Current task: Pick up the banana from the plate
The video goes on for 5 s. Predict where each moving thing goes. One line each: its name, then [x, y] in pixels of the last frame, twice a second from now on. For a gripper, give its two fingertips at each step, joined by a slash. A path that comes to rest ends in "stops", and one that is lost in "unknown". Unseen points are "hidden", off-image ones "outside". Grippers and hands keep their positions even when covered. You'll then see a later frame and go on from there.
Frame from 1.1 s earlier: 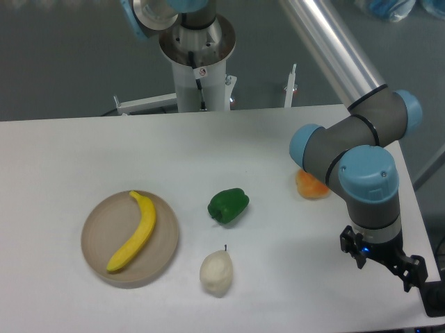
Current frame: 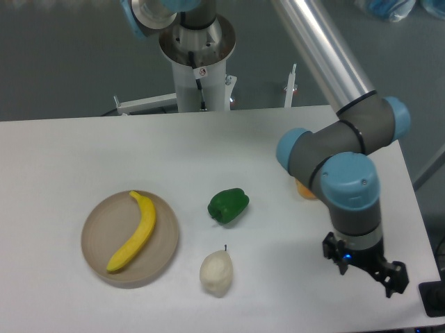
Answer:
yellow banana: [137, 234] [137, 234] [137, 234] [137, 234] [137, 234] [137, 234] [136, 235] [135, 238] [134, 236] [140, 234] [182, 222]
gripper: [392, 296]/[349, 273] [333, 271]/[287, 261] [251, 231]/[207, 223] [180, 221]/[141, 211] [171, 229]/[136, 219] [167, 233]/[133, 223] [161, 233]/[128, 223] [153, 234]/[135, 229] [150, 233]/[137, 229] [153, 231]/[140, 227] [203, 217]/[189, 213]

